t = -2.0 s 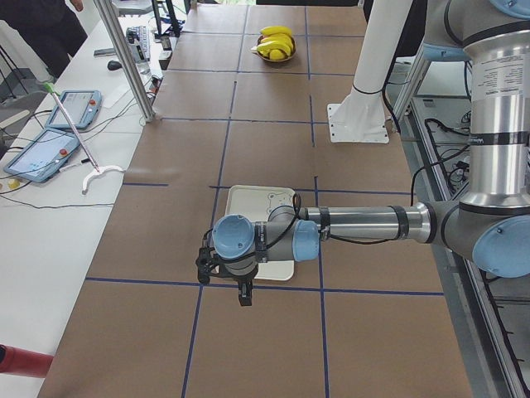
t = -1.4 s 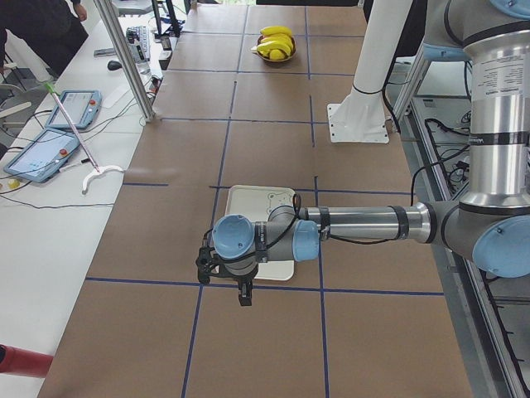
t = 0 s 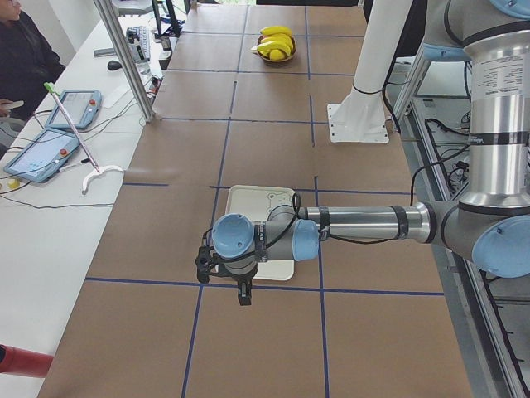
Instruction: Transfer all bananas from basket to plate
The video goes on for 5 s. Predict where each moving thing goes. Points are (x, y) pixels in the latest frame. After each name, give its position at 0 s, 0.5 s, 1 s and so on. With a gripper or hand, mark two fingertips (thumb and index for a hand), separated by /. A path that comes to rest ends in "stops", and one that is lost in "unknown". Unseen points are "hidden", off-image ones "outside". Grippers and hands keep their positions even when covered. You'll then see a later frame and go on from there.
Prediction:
hand on the right: (12, 103)/(9, 114) (46, 87)/(46, 92) (80, 71)/(83, 71) (108, 57)/(113, 53) stops
robot's right gripper: outside outside outside (267, 1)/outside (275, 17)/(274, 10) (277, 29)/(277, 22) (279, 32)/(279, 24) (280, 33)/(281, 26) stops

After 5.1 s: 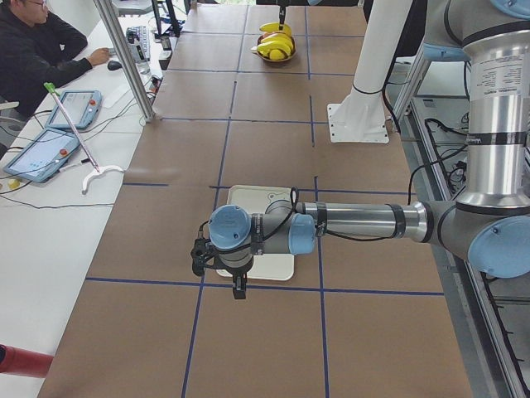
yellow banana: (277, 28) (274, 20) (272, 13) (269, 22) (266, 38) (263, 53) (269, 64) (277, 70) (282, 72) stops
robot's left gripper: (242, 291)/(243, 260) (242, 291)/(243, 260) (242, 291)/(243, 259) (237, 283)/(237, 252) (223, 240)/(222, 213) (224, 179)/(221, 156) (236, 129)/(230, 107) (252, 97)/(245, 76) (263, 85)/(257, 64) (270, 83)/(264, 62) (272, 76)/(268, 65)
robot's right gripper: (281, 31)/(281, 28) (280, 22)/(280, 19) (276, 12)/(276, 11) (264, 21)/(264, 19) (258, 36)/(258, 35) (260, 51)/(261, 51) (271, 66)/(271, 67) (279, 70)/(279, 72) (284, 72)/(284, 74) stops

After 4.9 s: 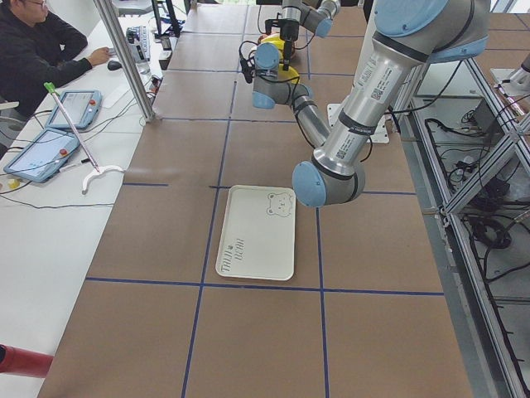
yellow banana: (282, 73) (278, 80) (274, 87) (269, 128) (264, 182) (258, 236) (256, 245) (254, 249) stops
robot's left gripper: (272, 78)/(268, 64) (272, 75)/(269, 66) (266, 86)/(264, 78) (246, 136)/(243, 128) (244, 208)/(242, 199) (245, 242)/(243, 233) (246, 254)/(243, 240) (245, 249)/(241, 226) (247, 219)/(243, 196) (244, 196)/(237, 174) (243, 193)/(237, 170)
robot's right gripper: (285, 72)/(284, 74) (285, 68)/(284, 72) (285, 64)/(284, 70) (274, 61)/(275, 66) (267, 62)/(268, 65) (266, 62)/(268, 65) (265, 61)/(268, 64) (265, 52)/(267, 54) (270, 43)/(272, 41) (277, 43)/(277, 36) (279, 48)/(280, 40)

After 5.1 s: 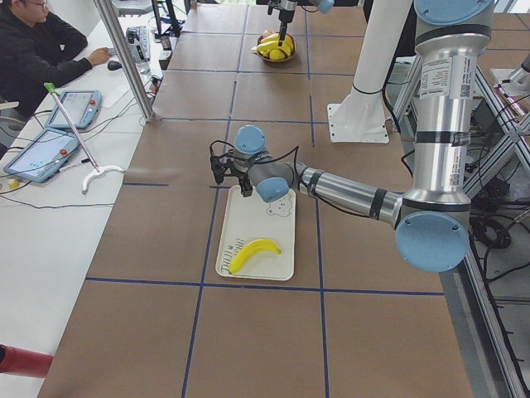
yellow banana: (274, 46) (275, 47) (276, 48) (276, 48) (276, 47) (275, 43) (272, 42) (268, 47) (267, 54) (274, 65) (281, 72)
robot's left gripper: (243, 193)/(237, 170) (244, 192)/(237, 170) (244, 192)/(238, 170) (244, 192)/(238, 169) (244, 191)/(238, 169) (245, 191)/(238, 169) (245, 191)/(238, 168) (243, 186)/(237, 164) (242, 148)/(236, 126) (255, 112)/(249, 90) (266, 91)/(261, 69)
robot's right gripper: (279, 48)/(280, 41) (280, 50)/(280, 43) (280, 51)/(280, 44) (280, 50)/(281, 44) (280, 51)/(280, 46) (279, 49)/(280, 45) (276, 42)/(277, 40) (270, 45)/(271, 44) (271, 57)/(272, 56) (280, 70)/(281, 68) (286, 76)/(286, 74)

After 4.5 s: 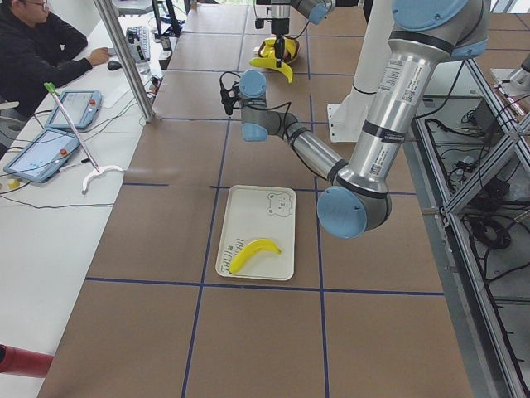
yellow banana: (274, 66) (281, 72) (286, 76) (286, 76) (282, 78) (277, 82) (270, 114) (262, 164) (256, 200) (255, 211) (254, 222)
robot's left gripper: (255, 111)/(250, 89) (266, 91)/(261, 69) (271, 85)/(267, 63) (275, 82)/(271, 62) (274, 78)/(272, 68) (271, 80)/(269, 70) (253, 108)/(250, 99) (251, 171)/(247, 162) (253, 208)/(249, 199) (246, 226)/(244, 217) (244, 235)/(241, 224)
robot's right gripper: (280, 70)/(281, 69) (286, 76)/(286, 74) (287, 76)/(287, 75) (287, 76)/(288, 75) (288, 75)/(288, 74) (289, 68)/(289, 66) (282, 58)/(283, 56) (272, 54)/(275, 51) stops

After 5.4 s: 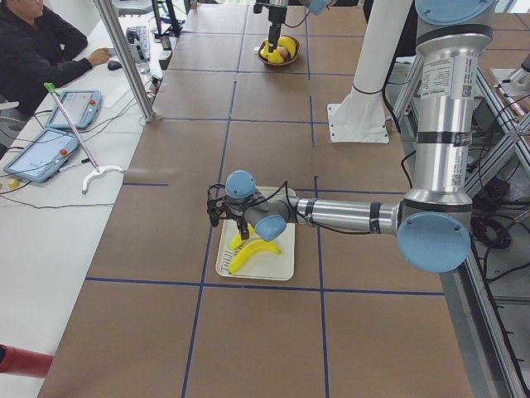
yellow banana: (282, 43) (282, 43) (282, 43) (282, 43) (282, 43) (282, 43) (282, 43) (280, 40) (270, 34) (269, 40) (276, 57)
robot's left gripper: (243, 236)/(238, 214) (240, 203)/(235, 181) (235, 172)/(228, 150) (235, 160)/(227, 138) (235, 157)/(227, 135) (235, 156)/(227, 134) (235, 156)/(227, 134) (235, 156)/(227, 134) (236, 156)/(228, 135) (239, 152)/(230, 131) (245, 131)/(237, 110)
robot's right gripper: (270, 54)/(274, 50) (277, 47)/(280, 43) (284, 39)/(286, 34) (279, 41)/(284, 34) (278, 44)/(284, 36) (280, 47)/(286, 39) (282, 47)/(286, 42) (281, 41)/(283, 38) (271, 30)/(272, 28) (267, 51)/(267, 50) (279, 75)/(279, 74)

